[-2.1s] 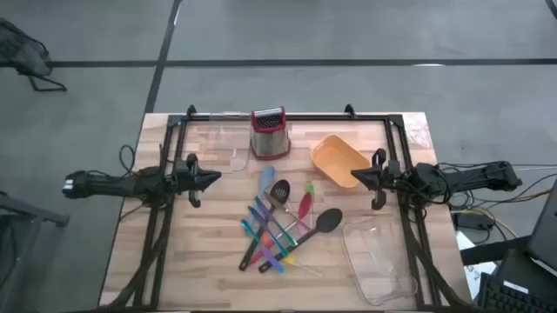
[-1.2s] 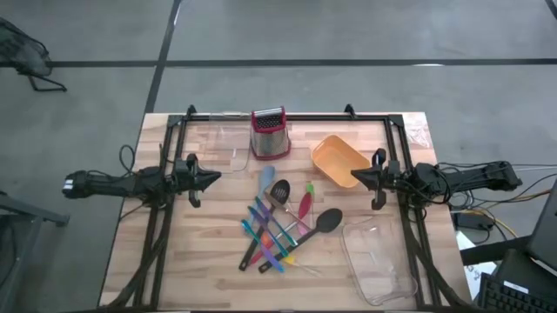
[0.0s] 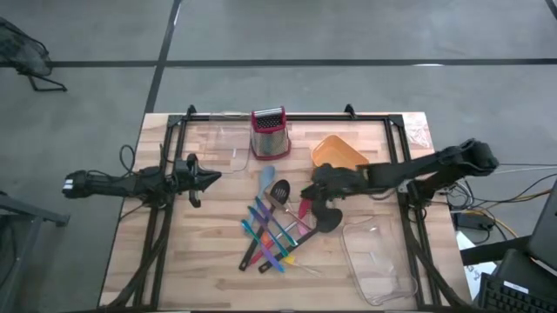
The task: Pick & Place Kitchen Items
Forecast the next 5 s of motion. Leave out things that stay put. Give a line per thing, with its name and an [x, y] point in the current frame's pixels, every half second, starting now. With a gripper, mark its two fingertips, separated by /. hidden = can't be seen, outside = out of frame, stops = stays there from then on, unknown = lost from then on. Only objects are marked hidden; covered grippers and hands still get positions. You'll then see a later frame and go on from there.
copper table knife: [287, 211] [287, 211] [287, 211] [288, 213] [292, 212] [295, 200] [319, 173] [334, 156] stops
iridescent table knife: [263, 246] [263, 246] [263, 246] [254, 244] [219, 247] stops
robot's right gripper: [300, 197]/[300, 194] [284, 213]/[287, 202] [286, 215]/[288, 206] [288, 213]/[290, 206] [288, 210]/[288, 209] [289, 201]/[289, 201] [308, 166]/[308, 166] [330, 150]/[330, 150] [332, 152]/[333, 151] stops

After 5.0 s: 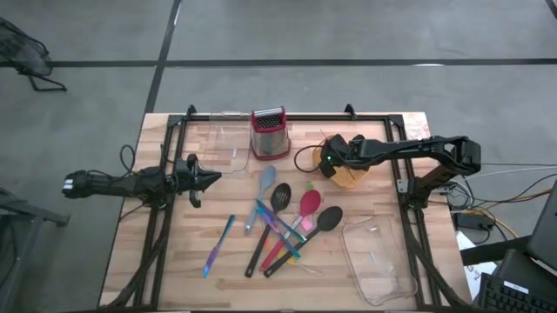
robot's right gripper: [335, 154]/[336, 154] [333, 155]/[337, 152] [326, 155]/[330, 151] [316, 160]/[320, 153] [307, 167]/[312, 159] [289, 201]/[290, 192] [278, 224]/[279, 216] [279, 228]/[280, 217] [282, 225]/[283, 217] [284, 224]/[285, 219] [284, 221]/[285, 219]

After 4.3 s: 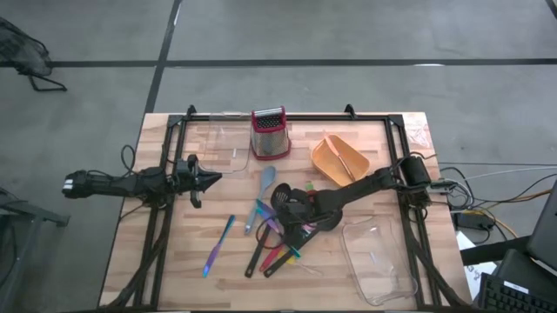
iridescent table knife: [280, 221] [281, 217] [282, 213] [287, 204] [295, 193] [309, 176] [329, 155] [335, 152] [335, 154] stops
robot's right gripper: [284, 224]/[284, 218] [285, 222]/[285, 220] [286, 218]/[286, 216] [291, 203]/[292, 201] [299, 193]/[300, 191] [314, 178]/[315, 176] [332, 155]/[334, 154] [335, 156]/[337, 155] [335, 157]/[337, 156] [334, 159]/[338, 156] [318, 170]/[323, 165]

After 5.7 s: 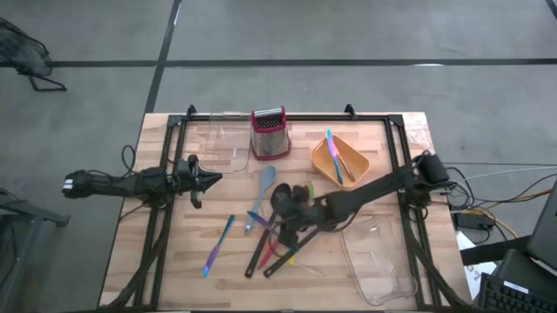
iridescent table knife: [272, 231] [275, 229] [276, 227] [275, 228] [276, 221] [292, 190] [311, 166] [327, 155] [336, 149] [336, 153] [337, 156]
robot's right gripper: [274, 222]/[277, 210] [273, 235]/[275, 225] [274, 236]/[276, 227] [276, 232]/[277, 230] [276, 230]/[277, 228] [295, 193]/[296, 191] [326, 160]/[327, 158] [335, 151]/[337, 150] [334, 151]/[336, 150] [334, 153]/[336, 152] [332, 157]/[336, 156]

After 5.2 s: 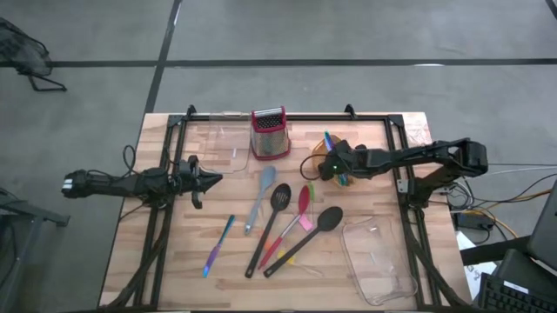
iridescent table knife: [218, 247] [218, 247] [218, 247] [215, 243] [208, 234] [200, 225] stops
red serving spoon: [289, 227] [289, 227] [289, 227] [287, 222] [282, 211] [277, 199] [300, 185] [322, 198] [342, 218] [362, 237] [367, 243]
black slotted spoon: [269, 227] [269, 227] [269, 227] [266, 220] [258, 202] [250, 184] stops
robot's right gripper: [330, 160]/[334, 158] [310, 191]/[311, 183] [313, 202]/[309, 194] [310, 203]/[304, 195] [308, 201]/[307, 199] [310, 201]/[310, 201] [329, 212]/[329, 211] [352, 237]/[353, 237] [378, 264]/[379, 263] [387, 279]/[388, 278] [388, 281]/[391, 278]

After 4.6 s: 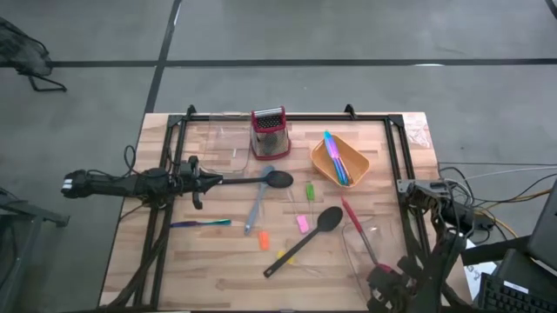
red serving spoon: [366, 241] [367, 243] [367, 246] [368, 249] stops
black solid serving spoon: [305, 239] [305, 239] [305, 239] [305, 239] [305, 239] [305, 239] [305, 239] [304, 239] [302, 240] [308, 233] [316, 224]
robot's right gripper: [388, 280]/[389, 279] [388, 281]/[391, 277] [381, 276]/[386, 268] [345, 256]/[348, 247] [315, 243]/[315, 234] [300, 245]/[297, 233] [302, 248]/[299, 238] [305, 249]/[301, 237] [302, 244]/[300, 238] [288, 237]/[287, 233] [286, 225]/[287, 220]

